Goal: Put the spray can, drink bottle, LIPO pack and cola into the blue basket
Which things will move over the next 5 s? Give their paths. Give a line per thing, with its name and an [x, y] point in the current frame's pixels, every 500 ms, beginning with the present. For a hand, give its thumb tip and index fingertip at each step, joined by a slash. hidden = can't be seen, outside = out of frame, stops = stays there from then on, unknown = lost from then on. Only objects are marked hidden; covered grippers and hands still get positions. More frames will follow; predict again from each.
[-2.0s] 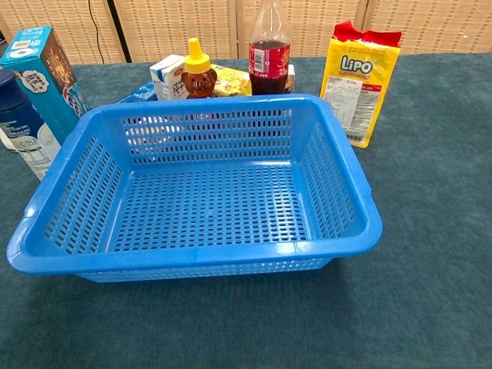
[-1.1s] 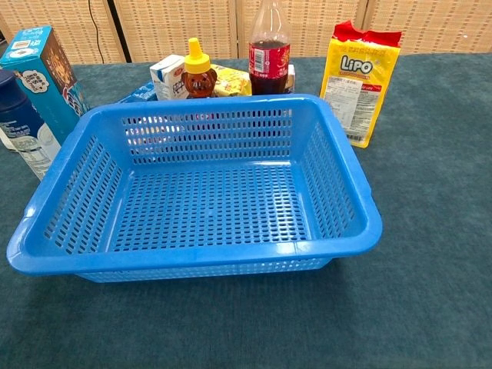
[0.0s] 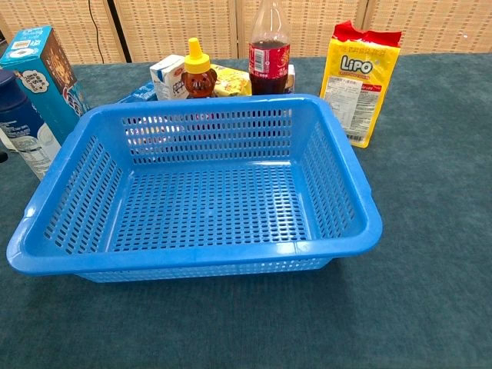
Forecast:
navy and white spray can: [27, 128] [27, 128] [21, 122] [10, 86] [60, 59] [136, 83] [161, 121] [145, 137] stops
left robot hand: [5, 157]/[0, 81] [28, 153]/[28, 77] [25, 126]/[55, 110] outside [31, 21]/[79, 8] [136, 76]/[159, 49] [165, 123]/[190, 84] [131, 86]/[145, 15] outside outside outside

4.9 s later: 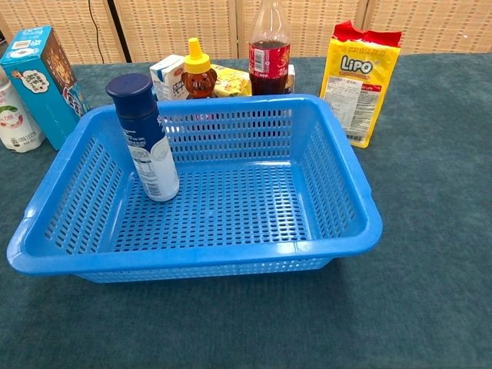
white drink bottle with yellow cap: [9, 111] [9, 111] [8, 109] [2, 101] hidden [3, 18] [69, 75] [114, 126] [114, 158] [104, 164] [103, 164]
left robot hand: outside outside outside outside outside outside outside [95, 95]/[173, 69] [100, 154]/[167, 89] [47, 142]/[130, 34] outside

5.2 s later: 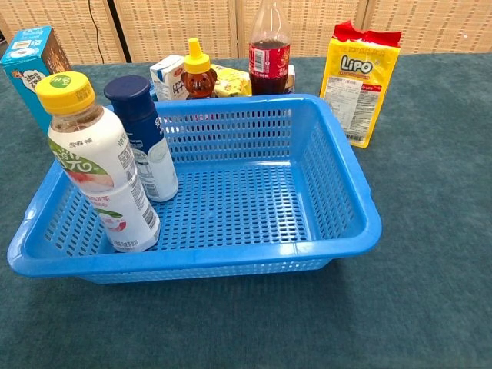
yellow LIPO snack pack: [357, 84] [357, 84] [357, 84] [357, 84] [353, 83] [364, 59] [395, 30] [355, 38] [285, 63] [262, 96] [248, 131]
right robot hand: outside outside outside [435, 77]/[425, 11] [380, 79]/[376, 23] [377, 55]/[378, 12] [419, 15]/[415, 1] [381, 24]/[378, 0] [303, 54]/[308, 9] [295, 72]/[294, 9] [300, 90]/[291, 7]

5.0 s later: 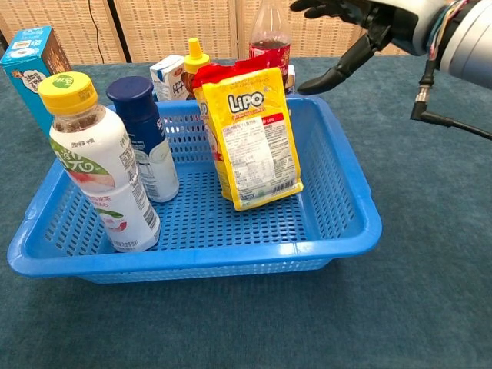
cola bottle with red label: [269, 58] [269, 58] [269, 58] [269, 58] [271, 51] [290, 31] [353, 8] [364, 23] [323, 77] [295, 126] [232, 148]
right robot hand: [300, 90]/[291, 7] [486, 21]/[490, 0] [359, 54]/[359, 5] [297, 76]/[291, 22] [276, 61]/[273, 13] [274, 41]/[275, 6] outside outside [343, 72]/[332, 20] [355, 135]/[328, 43] [397, 142]/[334, 23]

